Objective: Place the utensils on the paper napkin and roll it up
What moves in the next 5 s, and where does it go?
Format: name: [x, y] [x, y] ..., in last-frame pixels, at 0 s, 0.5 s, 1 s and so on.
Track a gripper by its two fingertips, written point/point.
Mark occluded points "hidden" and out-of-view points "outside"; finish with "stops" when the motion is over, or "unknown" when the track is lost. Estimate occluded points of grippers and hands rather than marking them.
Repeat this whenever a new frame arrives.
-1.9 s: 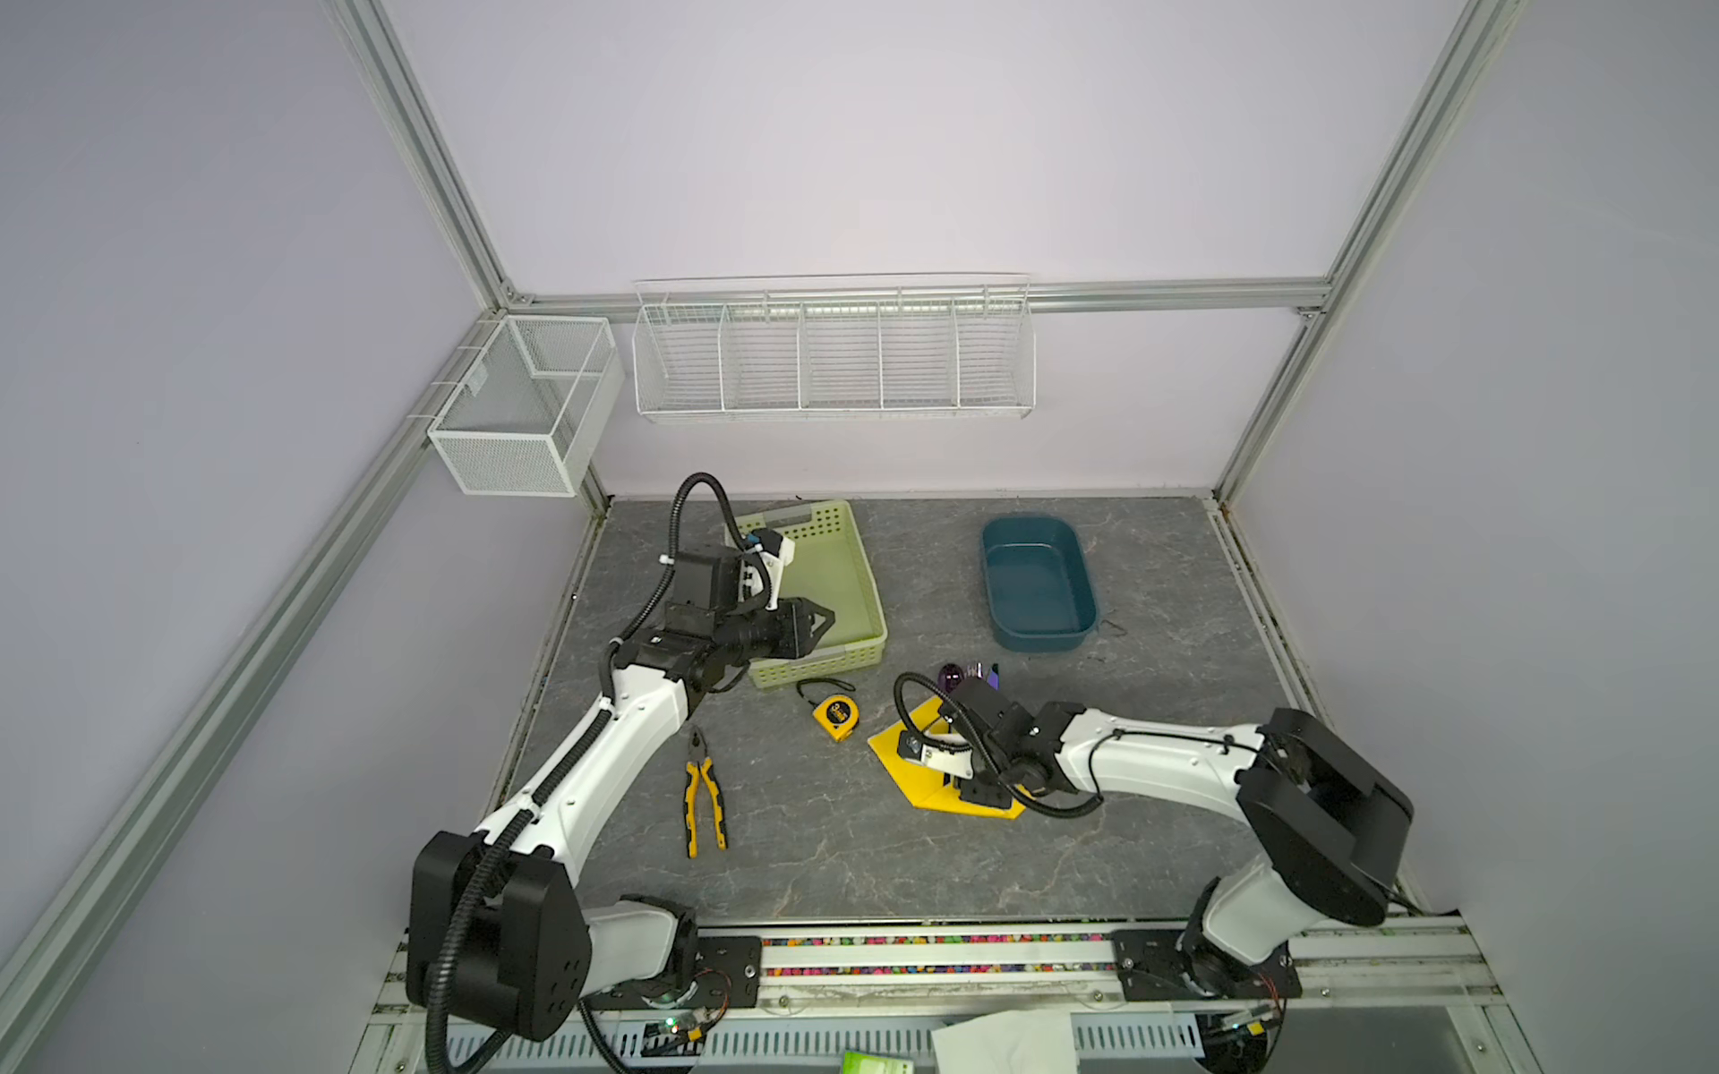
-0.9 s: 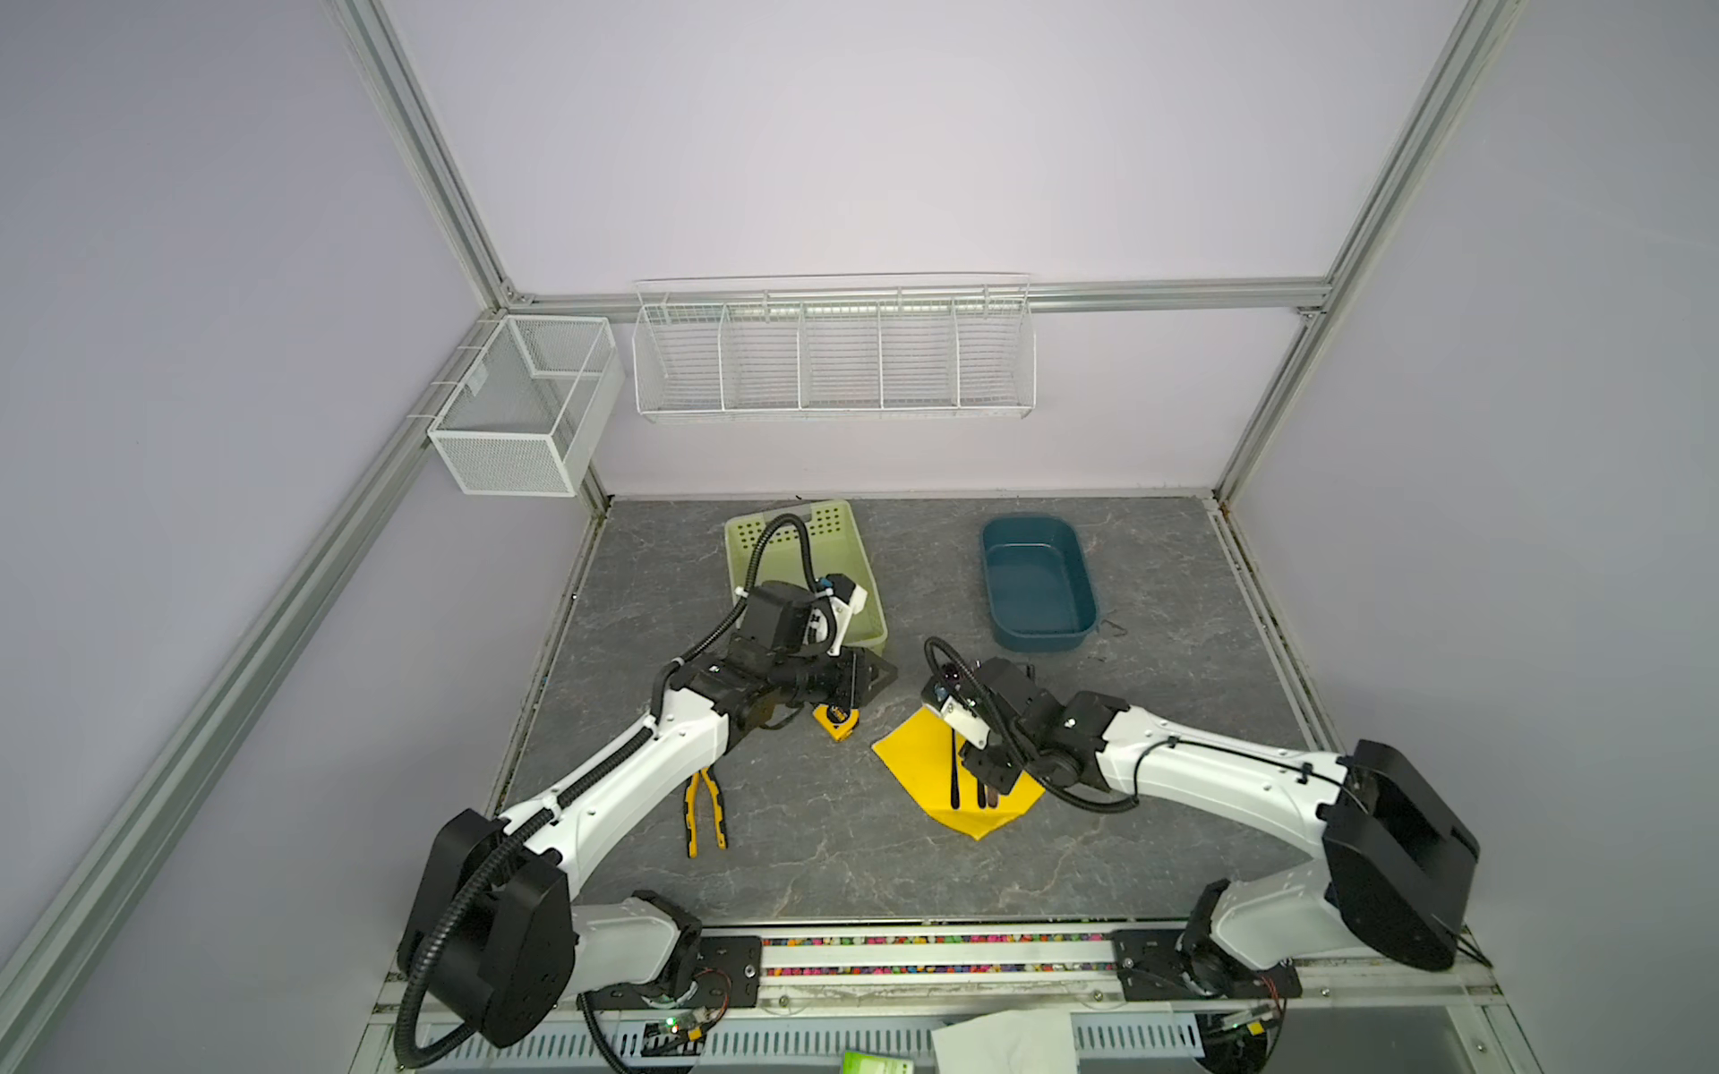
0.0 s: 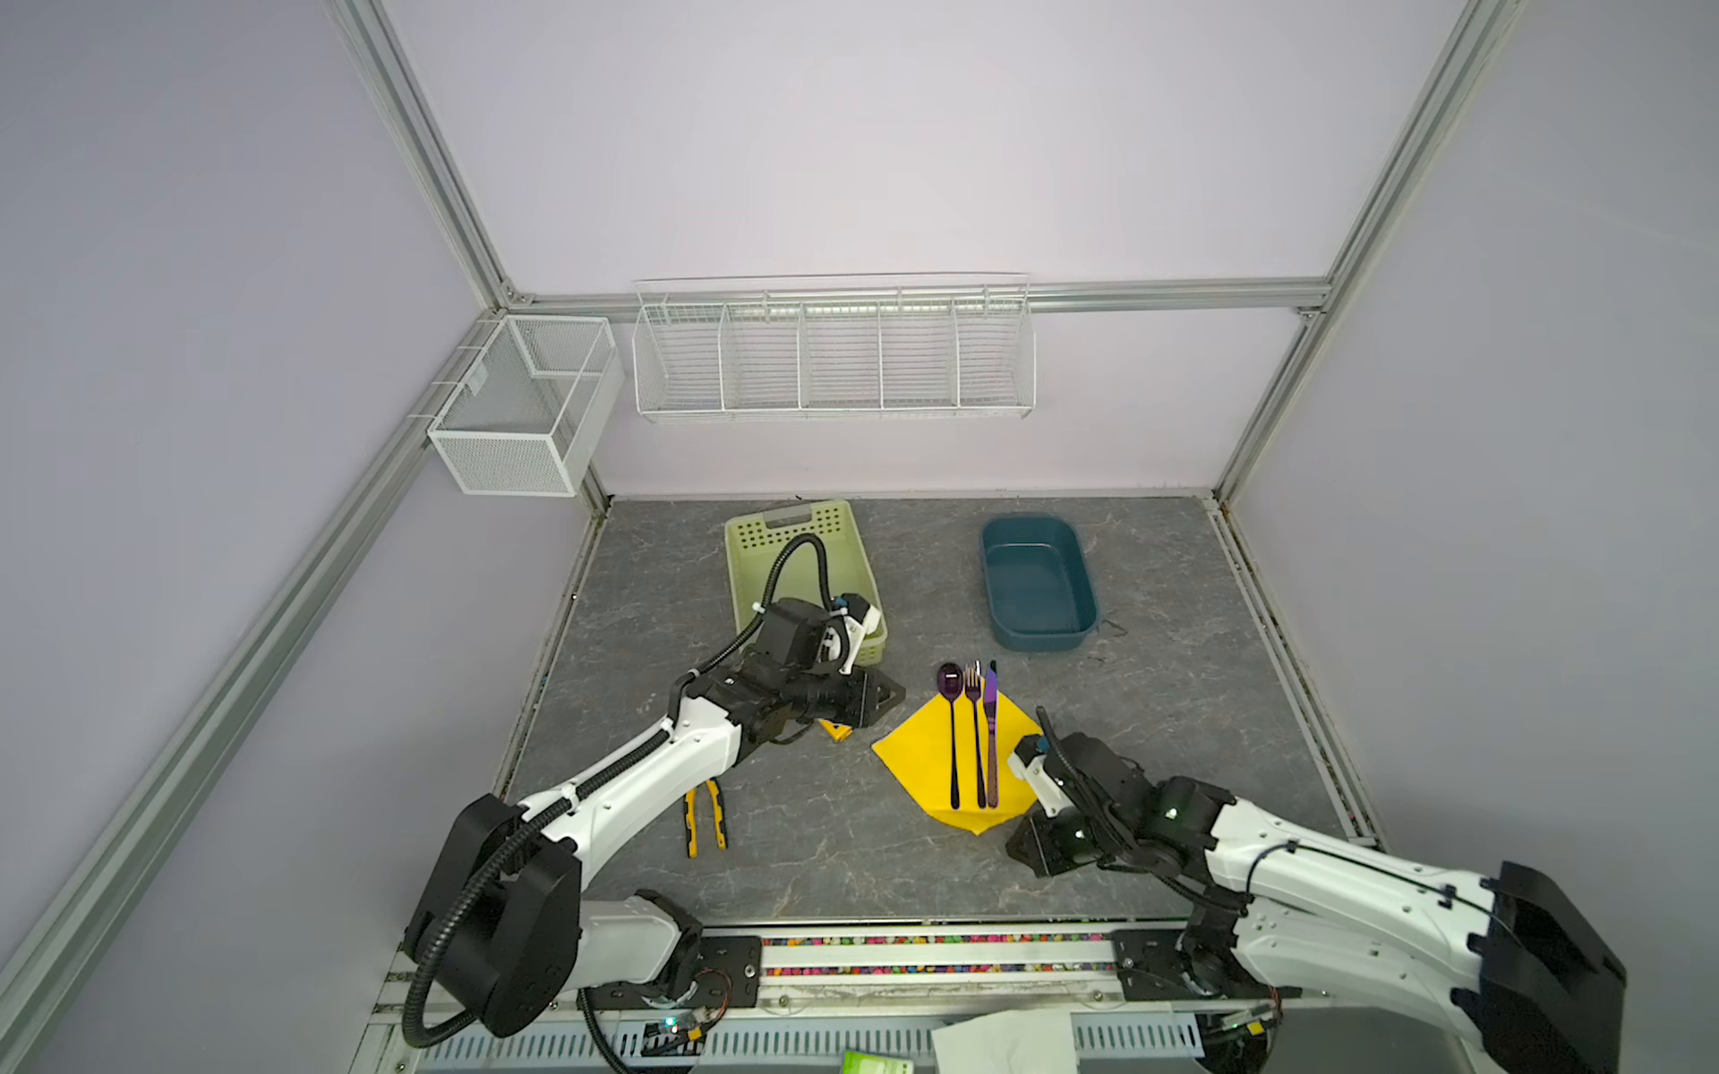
left gripper: [905, 698]/[905, 690] [926, 741]/[928, 733] [947, 784]/[952, 775] [951, 803]/[956, 795] [949, 808]/[954, 800] [947, 808]/[952, 800] [945, 808]/[951, 800] [951, 803]/[956, 795] [972, 784]/[978, 776] stops
right gripper: [1015, 859]/[1007, 846] [1004, 846]/[996, 827] [993, 832]/[985, 809] [989, 825]/[981, 801] [993, 822]/[985, 798] [1006, 829]/[998, 802] [1015, 834]/[1007, 805] [1012, 829]/[1006, 802] [1013, 823]/[1006, 796] [1039, 802]/[1027, 777] [1066, 781]/[1048, 757]

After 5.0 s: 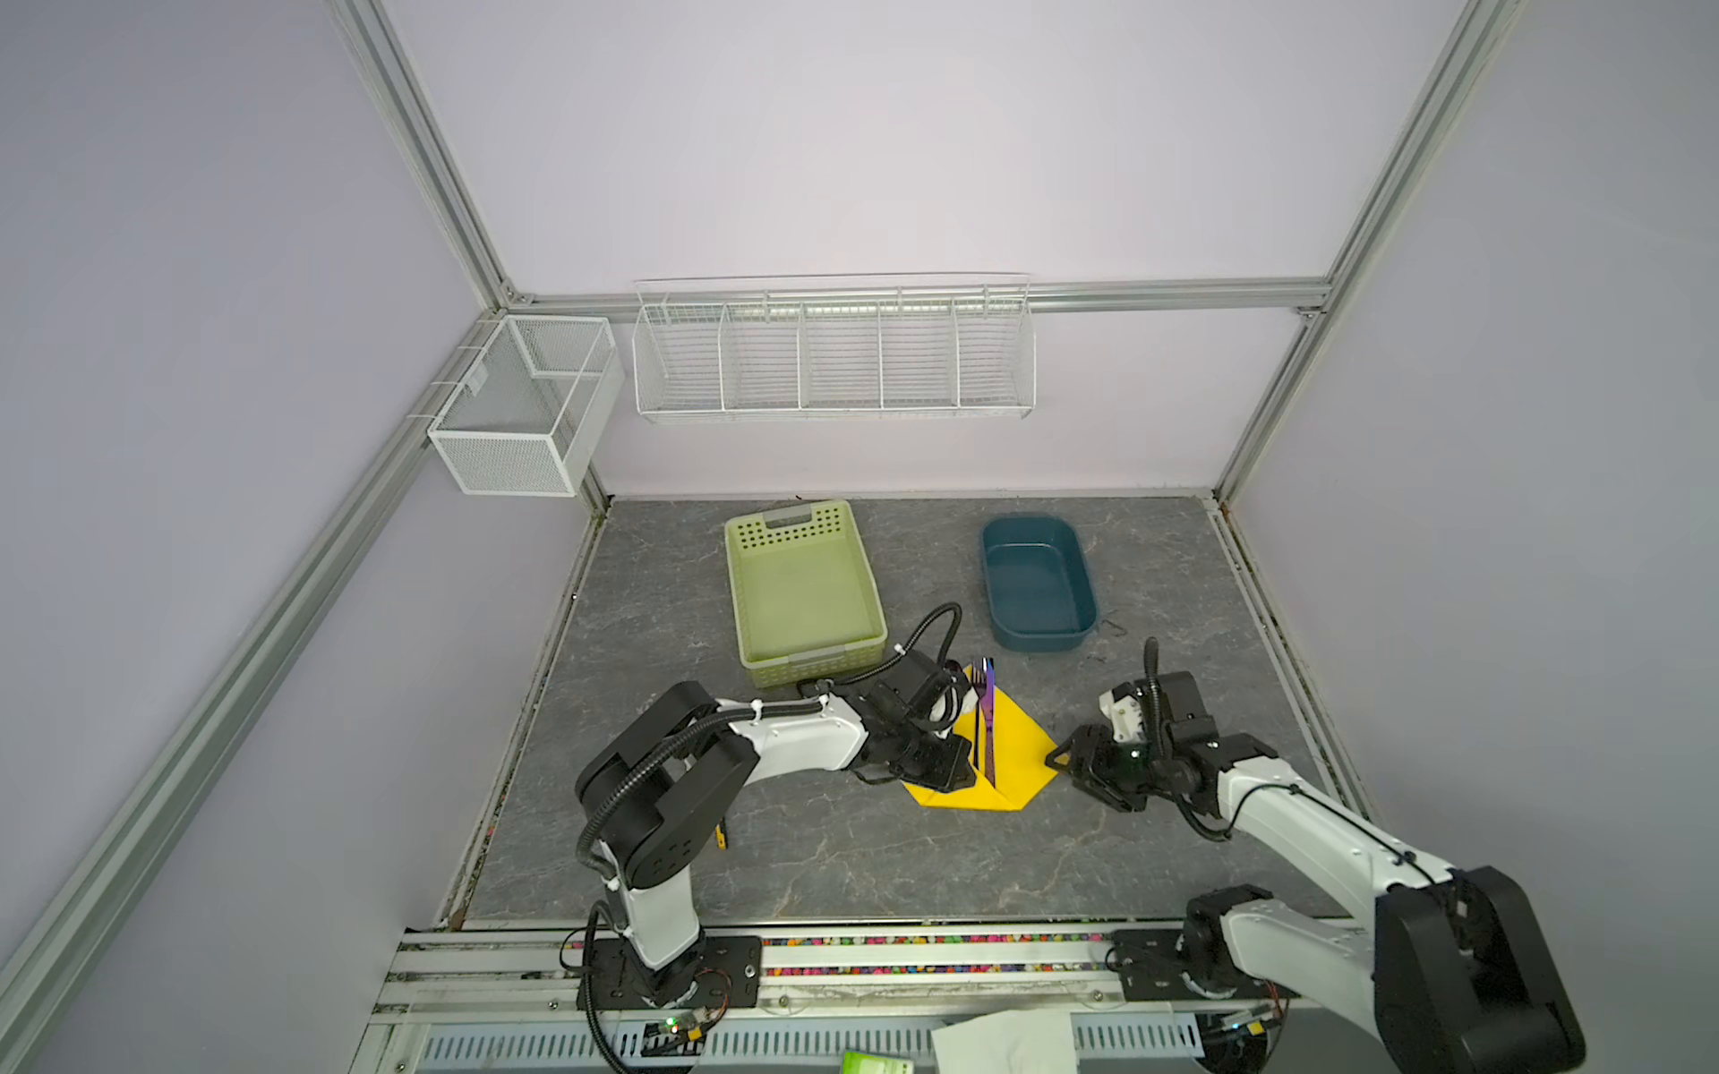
right gripper: [1066, 781]/[1048, 757] [1061, 778]/[1042, 751] [1055, 776]/[1036, 746] [1051, 773]/[1032, 741] [1059, 769]/[1040, 741] [1061, 761]/[1044, 741] [1059, 753]/[1049, 741] [1056, 750]/[1052, 743] [1036, 751]/[1033, 746] [1012, 741]/[1009, 736] [991, 738]/[988, 733]

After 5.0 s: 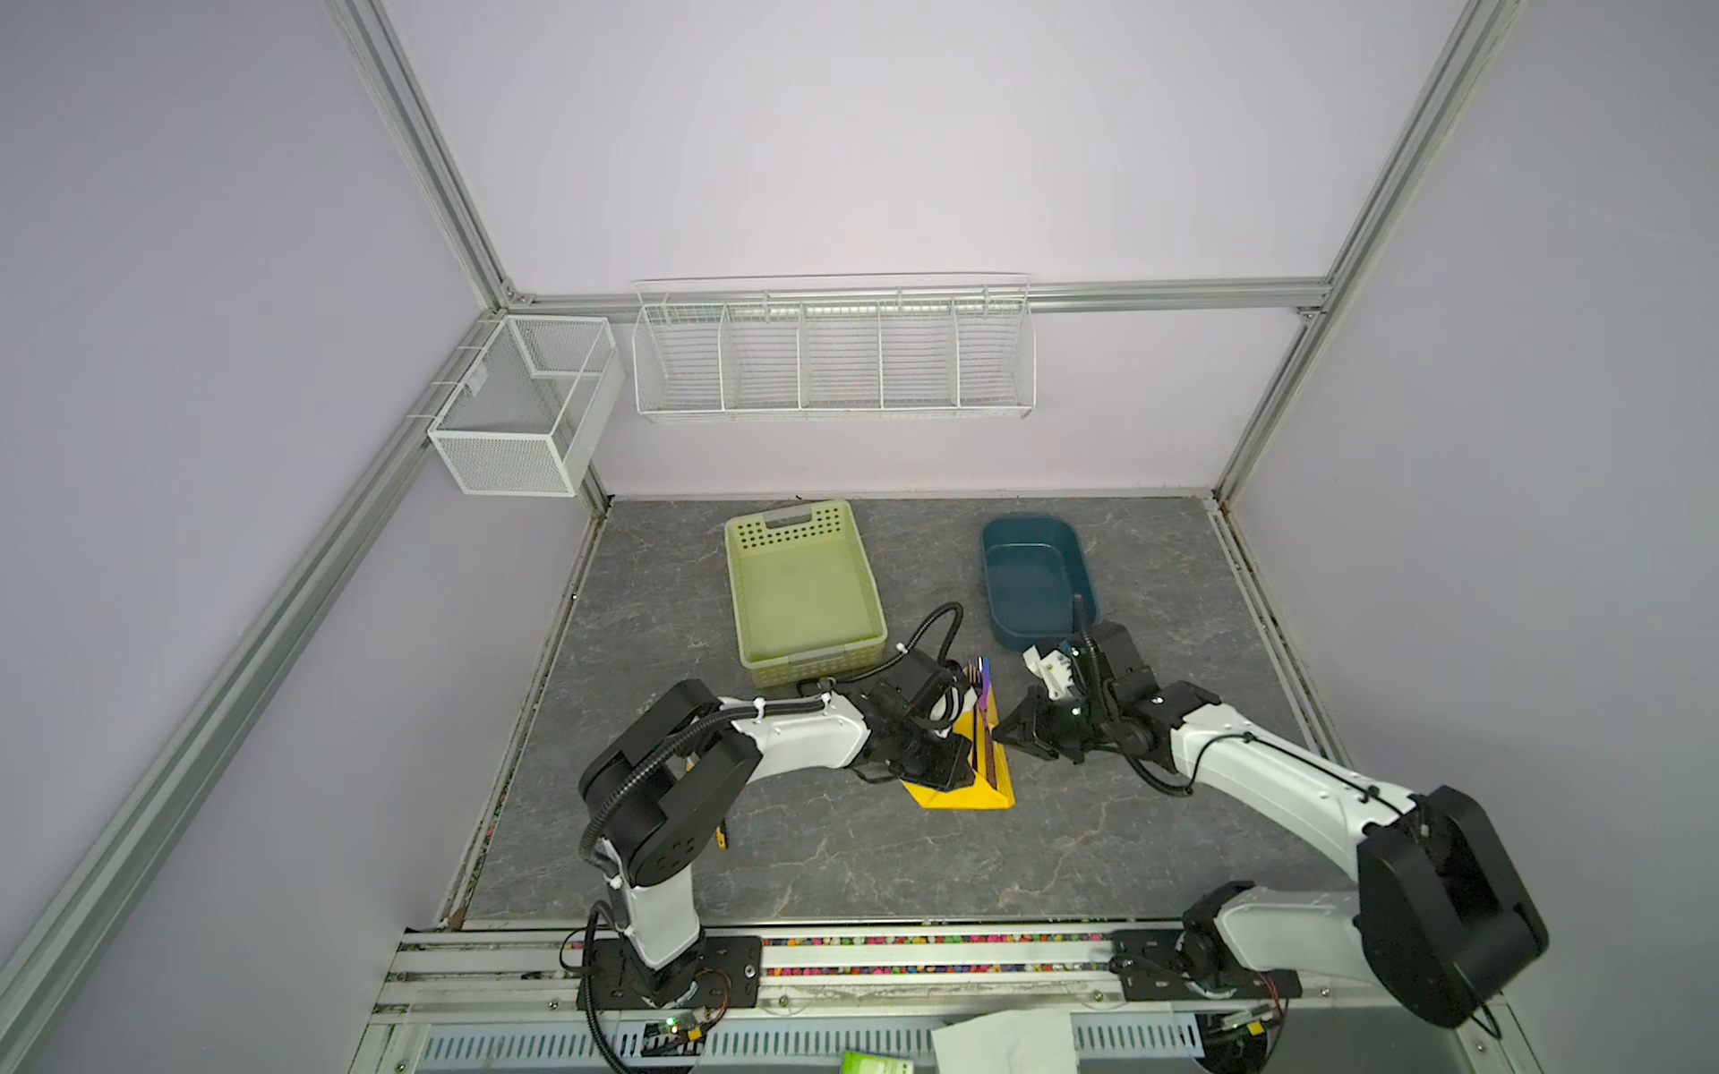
left gripper: [972, 784]/[978, 776] [970, 787]/[975, 779] [965, 787]/[970, 779] [954, 791]/[960, 783] [946, 797]/[953, 788] [940, 800]/[948, 792] [940, 800]/[946, 792] [939, 800]/[945, 792] [934, 797]/[941, 789] [929, 795]/[937, 787] [898, 764]/[906, 753]
right gripper: [991, 738]/[988, 733] [983, 738]/[980, 733] [968, 747]/[965, 741] [958, 752]/[955, 747] [953, 754]/[951, 748] [948, 754]/[946, 749] [942, 754]/[940, 749] [935, 755]/[932, 750] [924, 757]/[921, 752] stops

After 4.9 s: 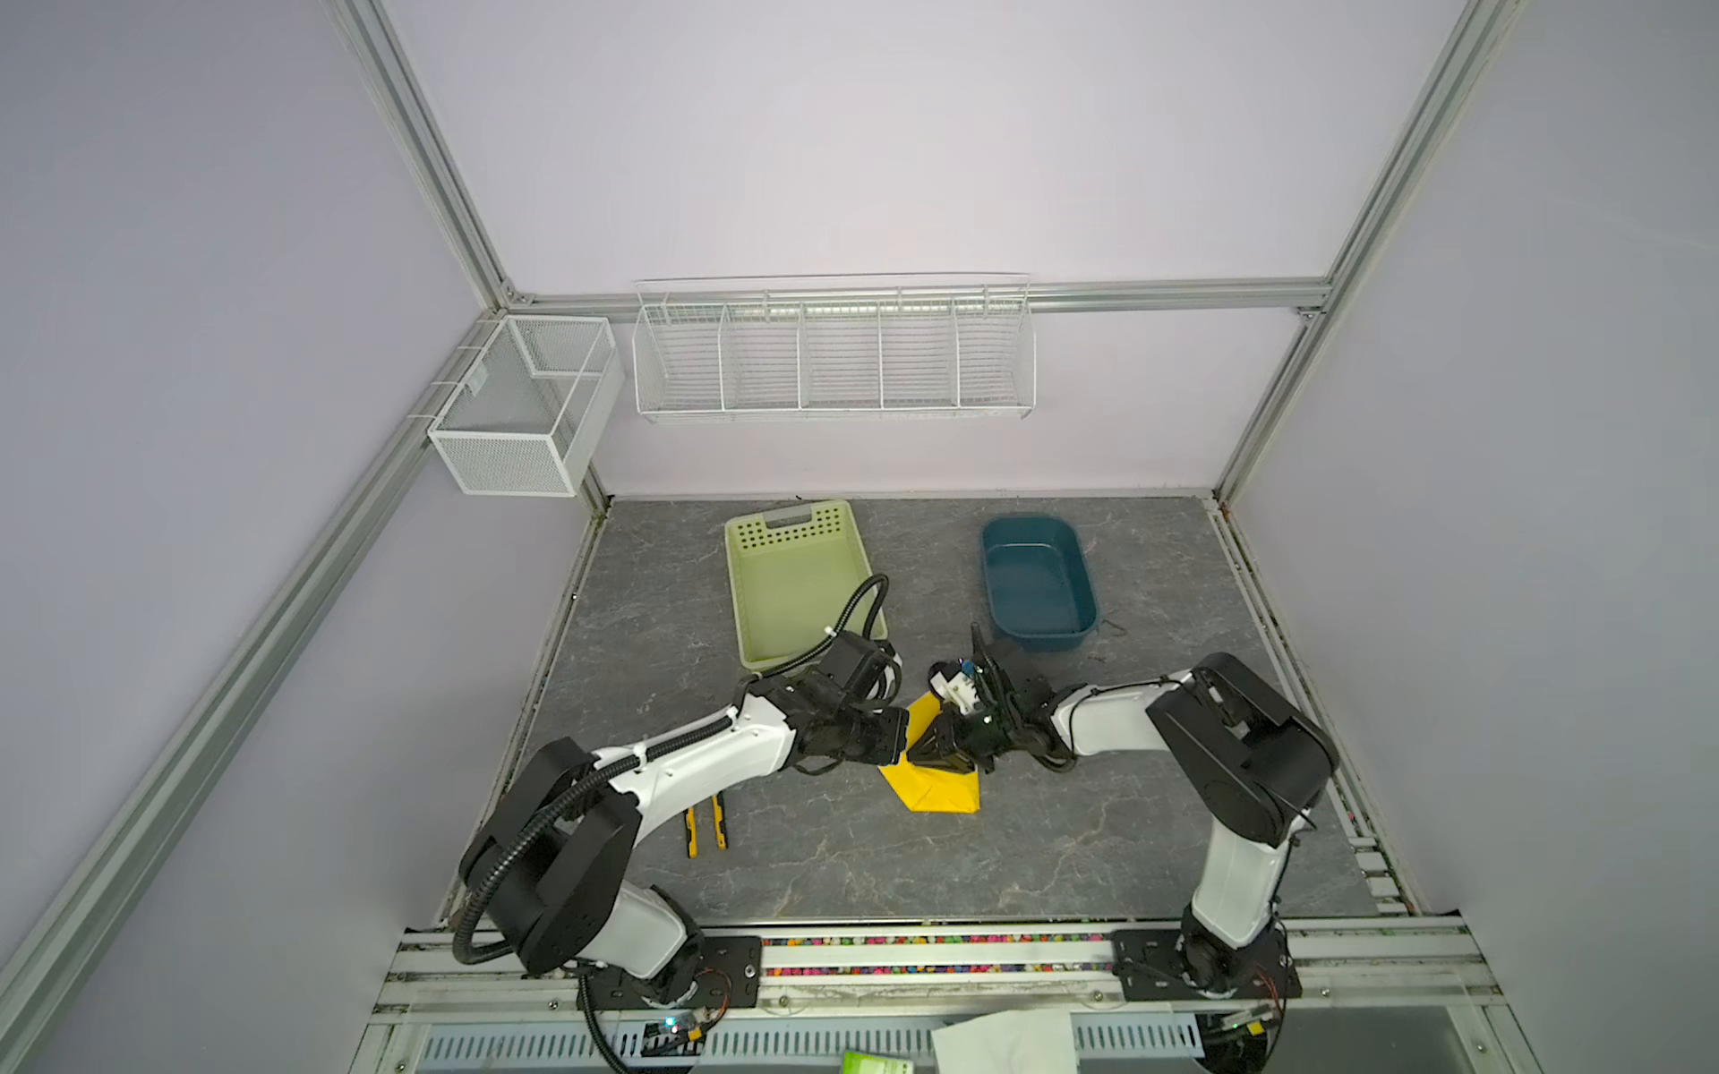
right gripper: [911, 760]/[908, 754] [913, 760]/[911, 754] [913, 760]/[911, 754] [916, 760]/[913, 754] [927, 769]/[924, 763] [929, 773]/[927, 767] [929, 773]/[927, 768] [937, 767]/[935, 761] [954, 774]/[951, 768] [969, 797]/[966, 792] [969, 797]/[966, 791]

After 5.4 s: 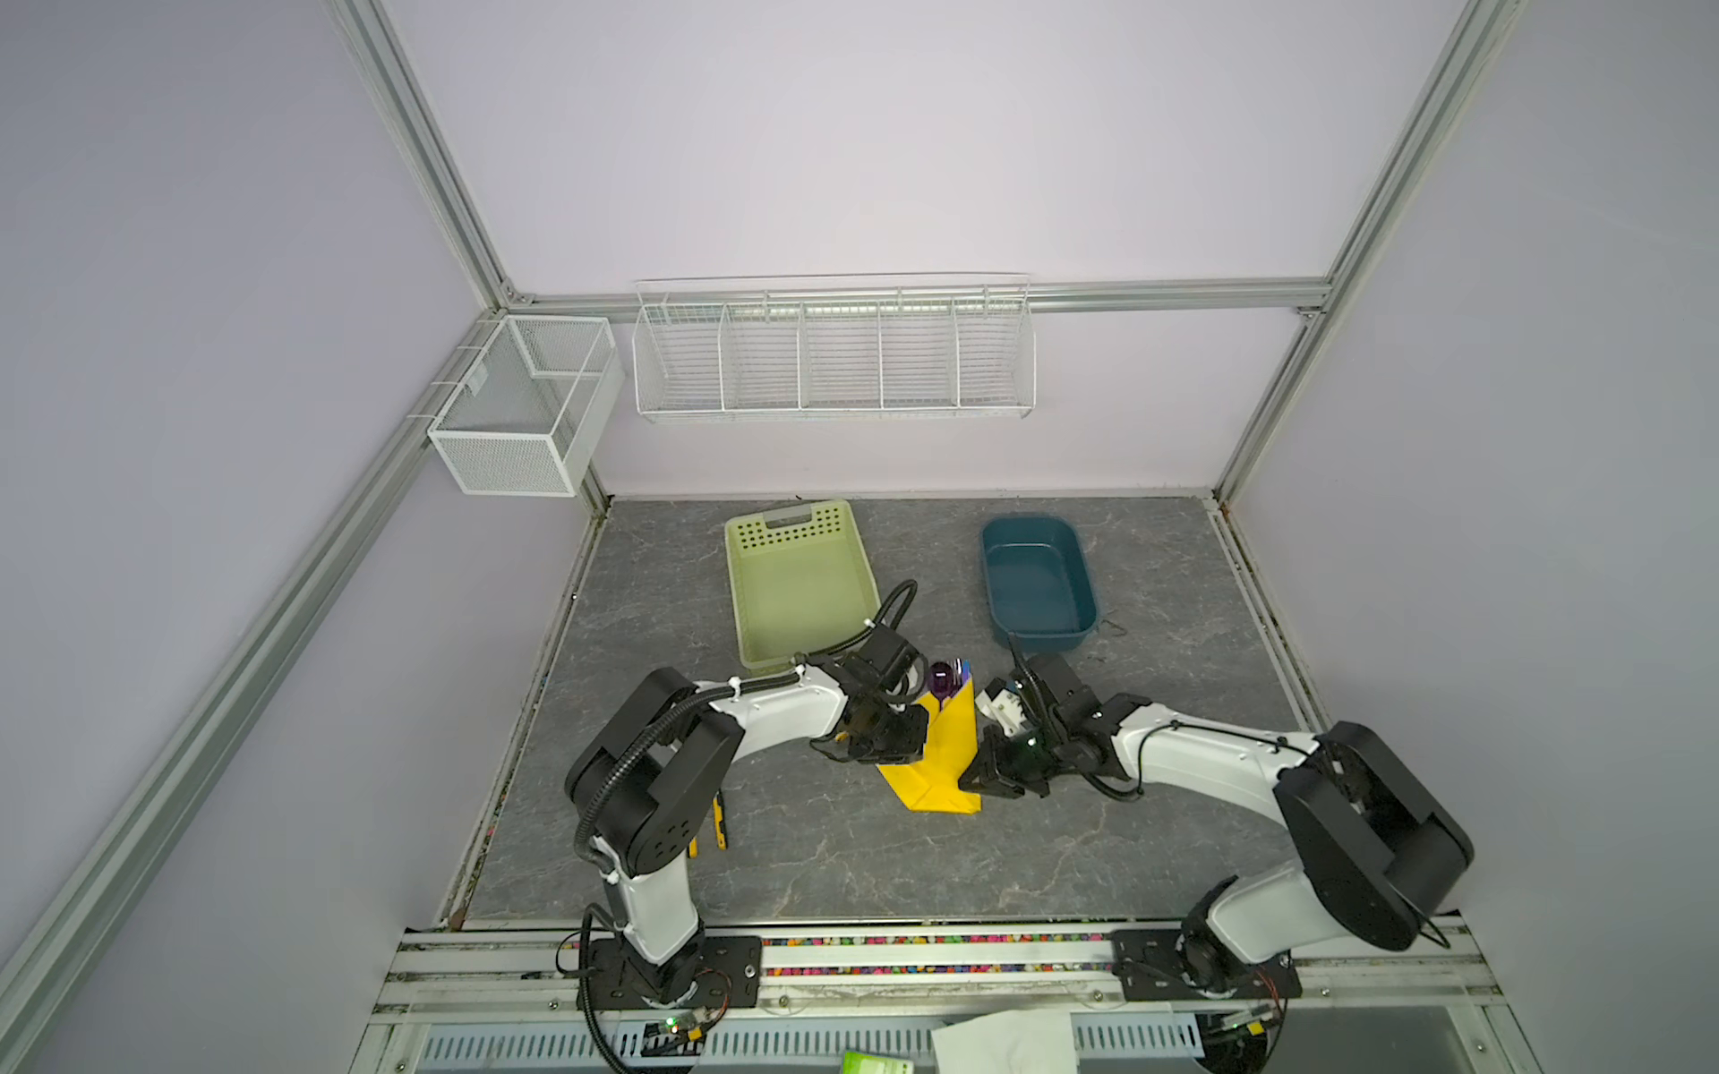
right gripper: [962, 789]/[959, 784] [972, 800]/[970, 795] [972, 800]/[970, 795] [973, 800]/[970, 795] [974, 795]/[972, 789] [975, 777]/[972, 769] [979, 773]/[977, 765] [973, 756]/[970, 748] [976, 749]/[974, 741] stops

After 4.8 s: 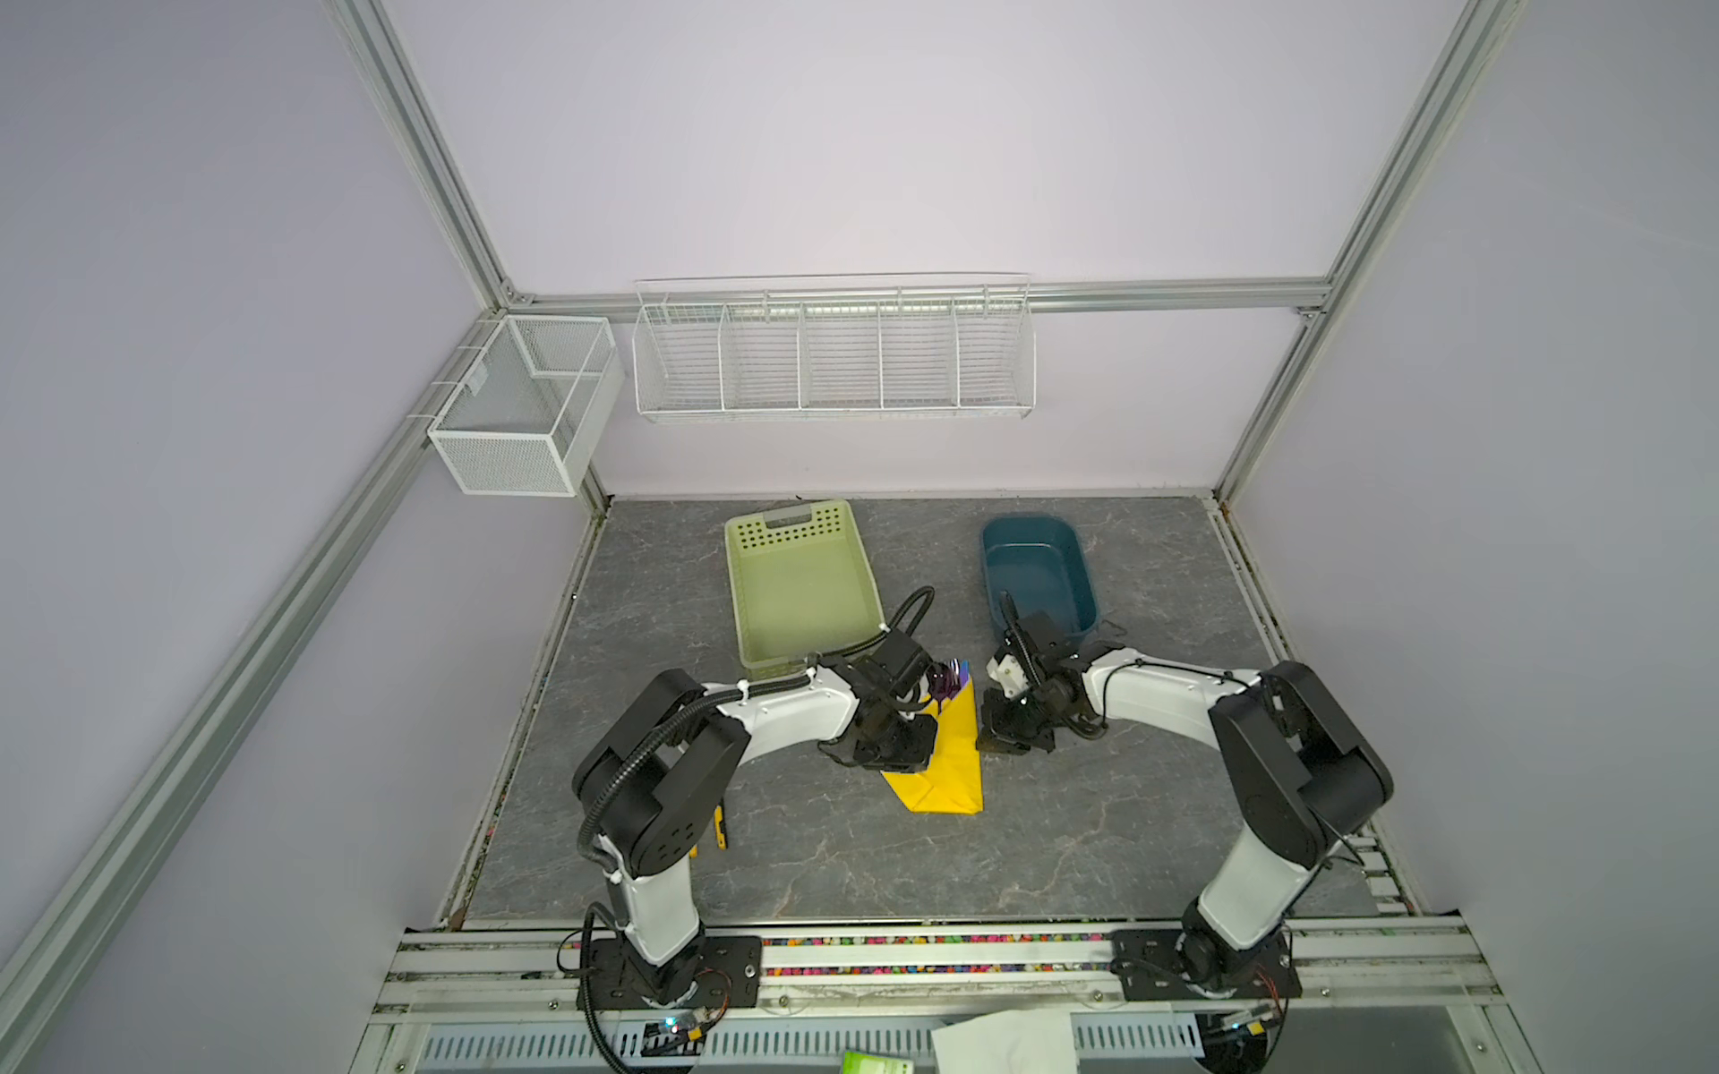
right gripper: [980, 749]/[978, 741] [972, 730]/[970, 722] [980, 736]/[978, 728] [980, 730]/[978, 722] [980, 723]/[978, 715] [979, 713]/[976, 705] [976, 702]/[974, 694] [971, 688]/[969, 680] [968, 688]/[965, 680] [958, 692]/[955, 684] [937, 728]/[935, 720]

